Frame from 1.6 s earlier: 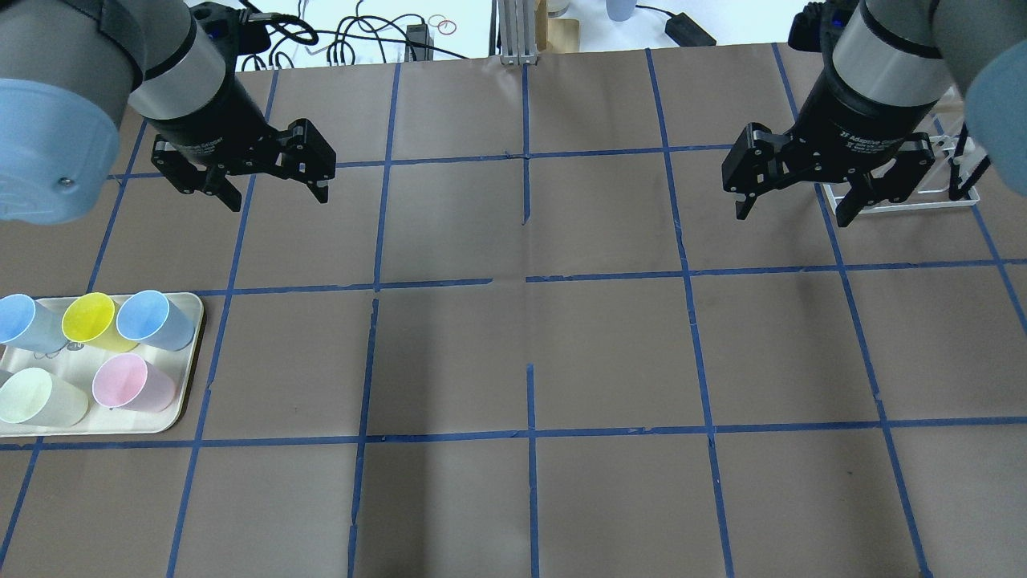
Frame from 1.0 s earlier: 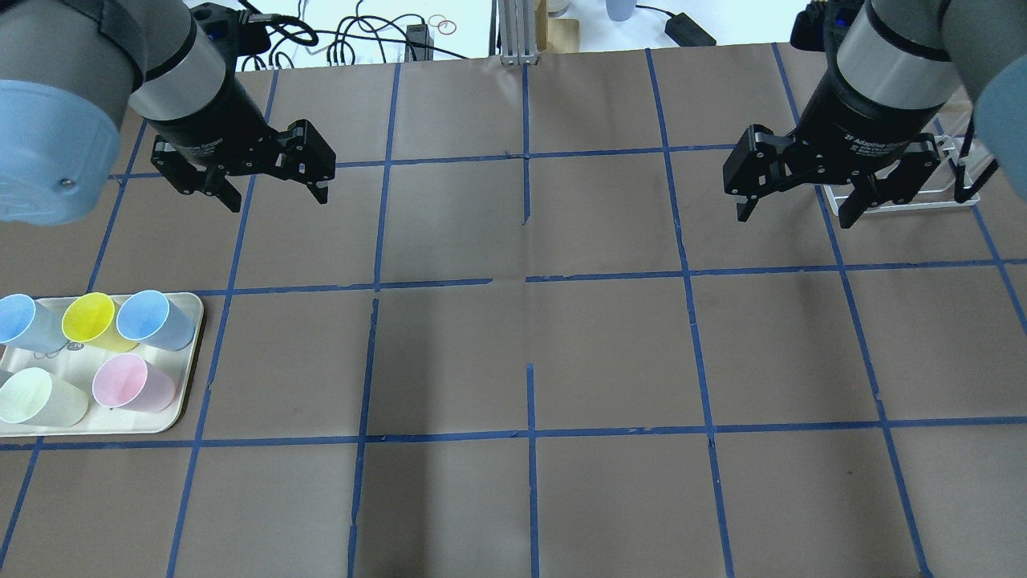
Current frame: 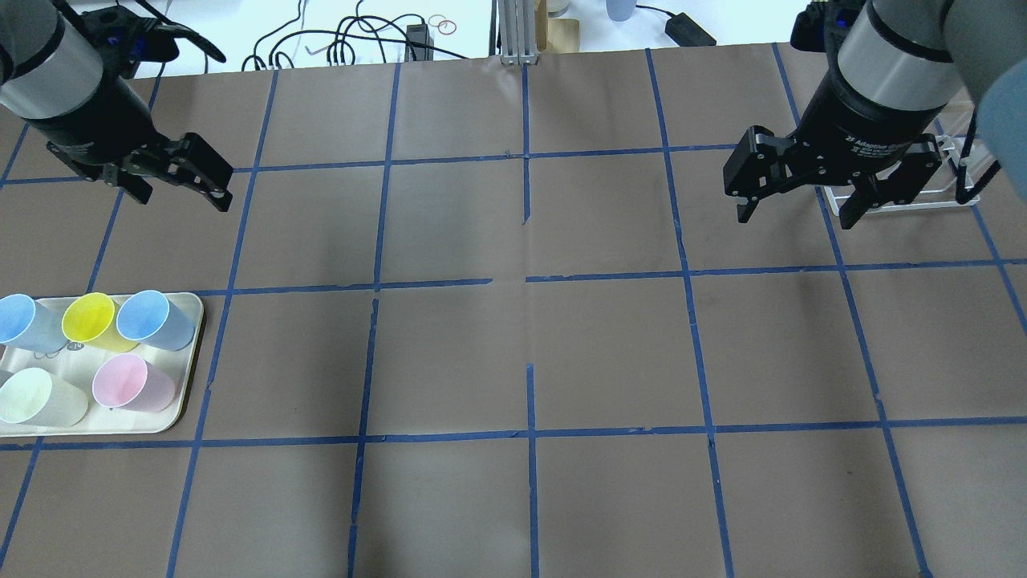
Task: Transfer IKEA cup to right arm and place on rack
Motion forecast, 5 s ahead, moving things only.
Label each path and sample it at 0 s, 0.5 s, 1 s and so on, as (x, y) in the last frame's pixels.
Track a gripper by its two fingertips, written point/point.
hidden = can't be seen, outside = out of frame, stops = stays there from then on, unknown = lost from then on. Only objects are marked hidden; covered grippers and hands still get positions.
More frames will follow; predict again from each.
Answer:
robot's left gripper: (152, 198)/(226, 204) (59, 232)/(120, 247) (12, 279)/(54, 308) (7, 311)/(33, 347) (19, 326)/(37, 364) (13, 346)/(29, 384) (14, 359)/(29, 396) (18, 367)/(34, 403) (29, 380)/(39, 400) (36, 390)/(37, 390) (19, 370)/(20, 371)
robot's right gripper: (747, 216)/(840, 222) (747, 216)/(840, 222) (752, 217)/(846, 222) (754, 218)/(848, 223) (754, 219)/(848, 224) (751, 218)/(845, 222) (745, 211)/(838, 217) (679, 182)/(761, 201) (619, 150)/(689, 187) (609, 84)/(658, 149) (593, 60)/(625, 137)

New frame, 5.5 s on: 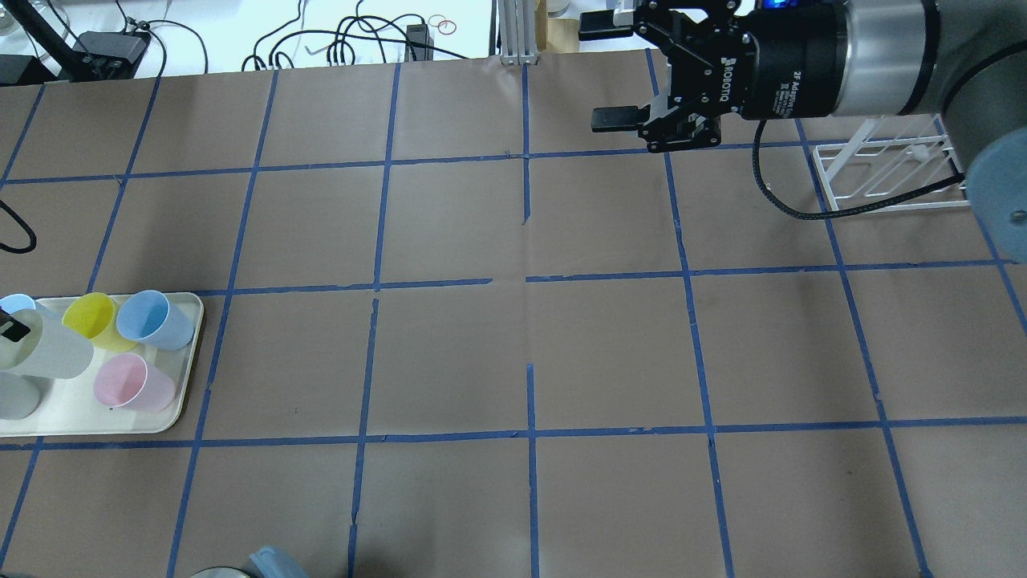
white cup: (45, 344) (125, 304) (250, 240) (349, 168) (422, 143) (476, 138) (503, 136) stops
robot's left gripper: (21, 334)/(22, 335) (99, 301)/(100, 301) (230, 248)/(231, 248) (331, 187)/(331, 186) (431, 169)/(431, 167) (465, 173)/(465, 171) (485, 171)/(485, 168) (485, 171)/(485, 169) (485, 171)/(485, 169) (485, 171)/(485, 169) (482, 180)/(485, 159)
robot's right gripper: (579, 36)/(593, 120) (569, 44)/(573, 123) (553, 71)/(560, 133) (557, 89)/(561, 156) (557, 100)/(560, 174) (560, 88)/(559, 170) (555, 88)/(553, 176) (549, 82)/(546, 178) (533, 88)/(531, 181) (521, 100)/(520, 175) (523, 95)/(522, 166)

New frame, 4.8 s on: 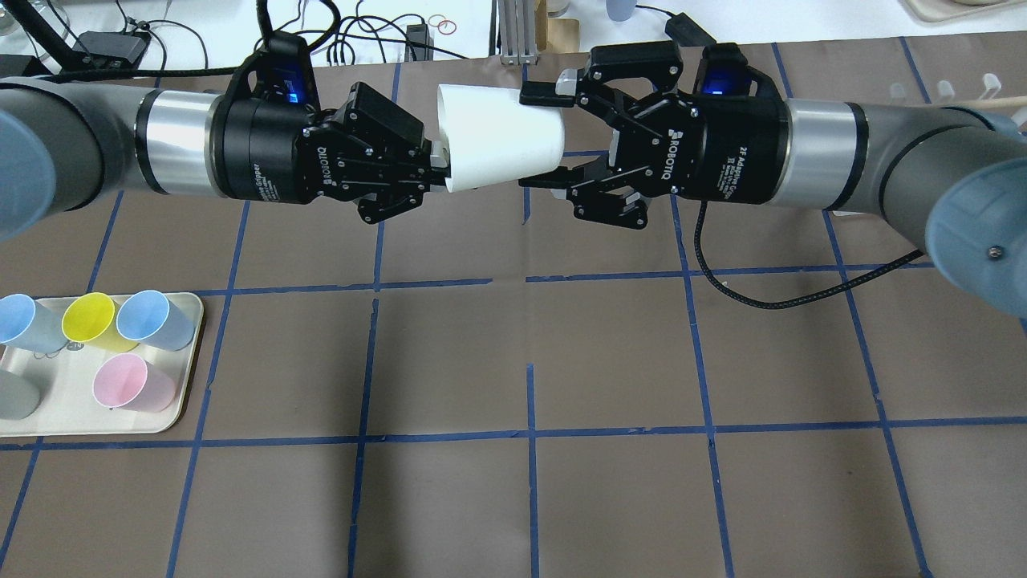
white cup: (499, 136) (513, 116) (558, 83) (665, 80) (752, 155) (832, 199) (888, 199) (908, 181) (927, 161) (939, 151) (935, 146)
robot's left gripper: (484, 173)/(485, 169) (471, 191)/(477, 132) (458, 194)/(466, 104) (425, 213)/(456, 141) (350, 217)/(410, 174) (273, 191)/(351, 168) (242, 176)/(325, 162) (233, 196)/(316, 192) (245, 195)/(326, 192) stops
robot's right gripper: (521, 99)/(520, 172) (528, 81)/(528, 153) (578, 45)/(571, 119) (681, 38)/(675, 108) (754, 119)/(772, 167) (823, 169)/(863, 192) (884, 180)/(934, 186) (915, 162)/(966, 155) (923, 148)/(974, 137) (930, 137)/(981, 126) (927, 132)/(977, 121)

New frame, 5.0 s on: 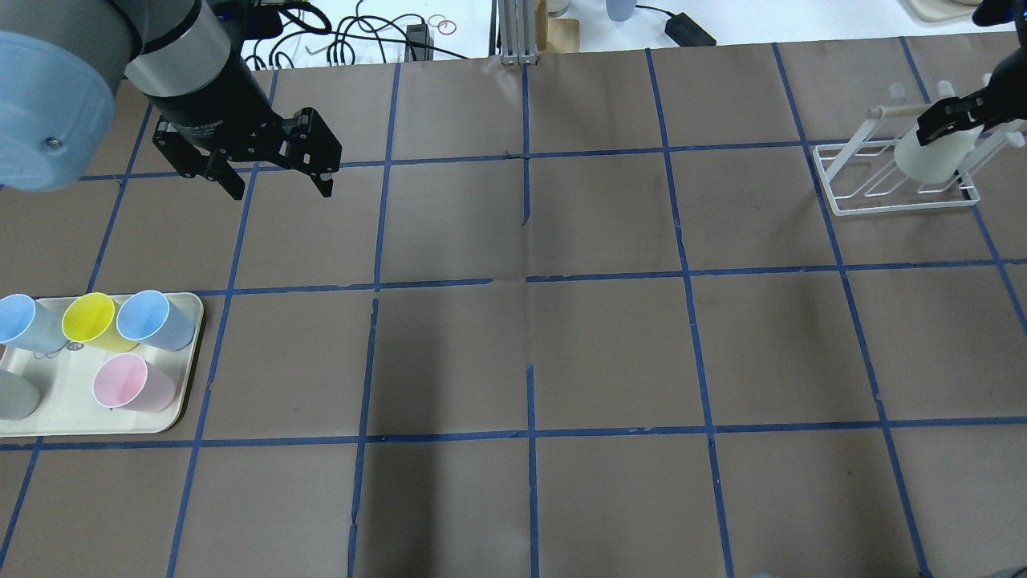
white cup: (935, 146) (933, 140) (926, 147) (919, 154) (911, 163) (912, 169) (917, 175) (918, 177) (918, 177) (918, 177) hidden
robot's right gripper: (927, 133)/(977, 122) (927, 128)/(976, 117) (919, 133)/(967, 123) (912, 142)/(958, 133) (904, 152)/(949, 144) (902, 159)/(946, 151) (911, 164)/(970, 155) (916, 161)/(980, 151) (937, 151)/(1008, 144) (947, 170)/outside (913, 191)/(1007, 201)

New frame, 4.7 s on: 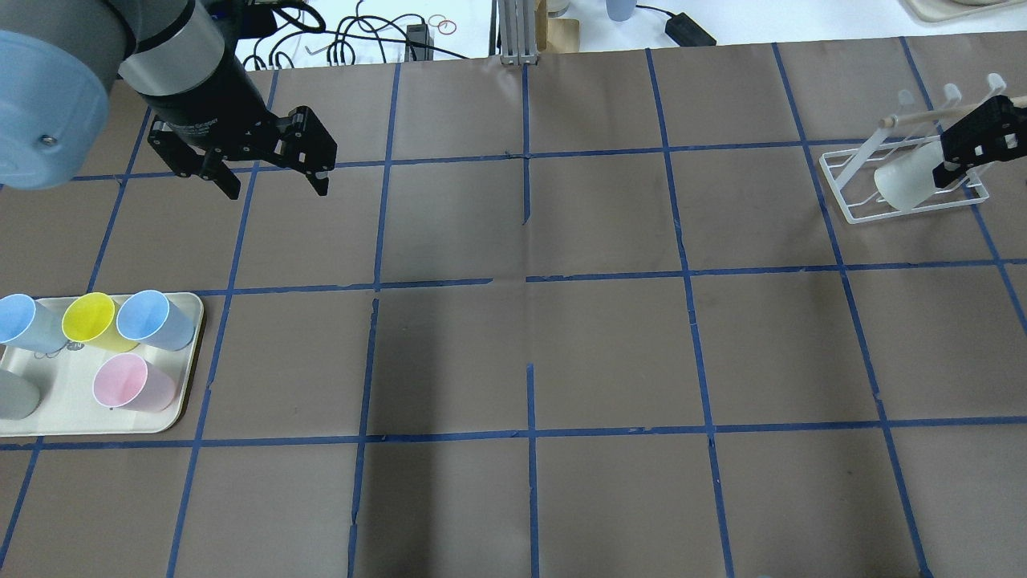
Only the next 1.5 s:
robot's right gripper: (944, 178)/outside (886, 198)/(984, 207) (787, 215)/(884, 223) (745, 227)/(836, 236)

